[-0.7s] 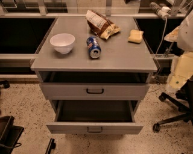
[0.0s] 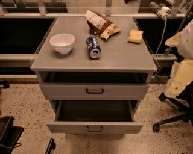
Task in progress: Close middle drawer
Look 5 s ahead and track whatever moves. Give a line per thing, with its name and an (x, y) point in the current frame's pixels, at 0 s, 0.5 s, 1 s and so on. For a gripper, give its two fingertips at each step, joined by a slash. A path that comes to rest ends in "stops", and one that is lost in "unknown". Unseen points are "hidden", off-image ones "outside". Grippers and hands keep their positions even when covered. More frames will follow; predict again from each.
gray drawer with black handle: (95, 114) (95, 113) (95, 113) (95, 112) (95, 112) (95, 112) (95, 112) (95, 112) (95, 111) (95, 111) (95, 108)
robot gripper: (165, 43)/(168, 95) (148, 69)/(147, 113) (131, 96)/(125, 131) (119, 115)/(112, 140) (117, 121)/(114, 133) (117, 124)/(117, 127) (122, 121)/(123, 125) (120, 127)/(121, 129) (119, 128)/(120, 131) (118, 126)/(119, 129) (117, 121)/(117, 123)

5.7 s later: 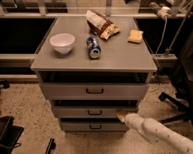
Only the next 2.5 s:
robot gripper: (117, 112)/(118, 115) (117, 112)/(118, 115) (122, 121)/(122, 124) (126, 131)/(126, 133) (124, 132)/(124, 134) (122, 133)/(122, 136)

